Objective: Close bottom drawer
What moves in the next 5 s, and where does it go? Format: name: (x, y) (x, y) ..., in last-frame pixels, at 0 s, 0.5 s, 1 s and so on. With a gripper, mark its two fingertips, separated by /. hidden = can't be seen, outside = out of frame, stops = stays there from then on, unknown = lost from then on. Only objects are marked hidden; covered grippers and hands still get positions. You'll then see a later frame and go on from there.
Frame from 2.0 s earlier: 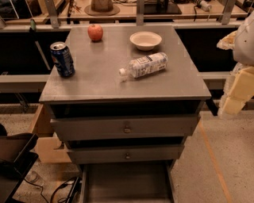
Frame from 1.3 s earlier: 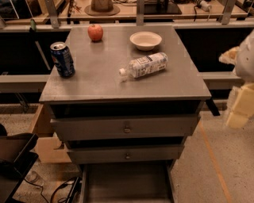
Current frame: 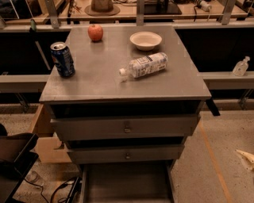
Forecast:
robot gripper: (237, 151)/(245, 168) (232, 157)/(240, 174) (217, 175)/(222, 191) (204, 192)/(208, 201) outside outside outside outside outside outside outside

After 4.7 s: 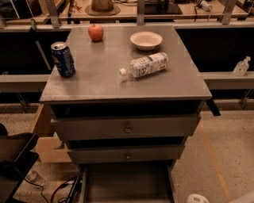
gray drawer with knob: (127, 186) (127, 186) (127, 186) (127, 186) (127, 186) (127, 186) (127, 186) (127, 184) (127, 182) (127, 180) (126, 177)

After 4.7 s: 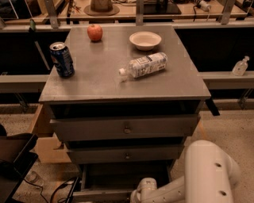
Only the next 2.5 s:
gray drawer with knob: (127, 179) (126, 175) (126, 172) (126, 168) stops
robot gripper: (131, 197)/(131, 201) (130, 191)/(129, 198) (129, 185)/(128, 194) (127, 178)/(125, 188) (126, 176)/(124, 186) (126, 176)/(124, 187)

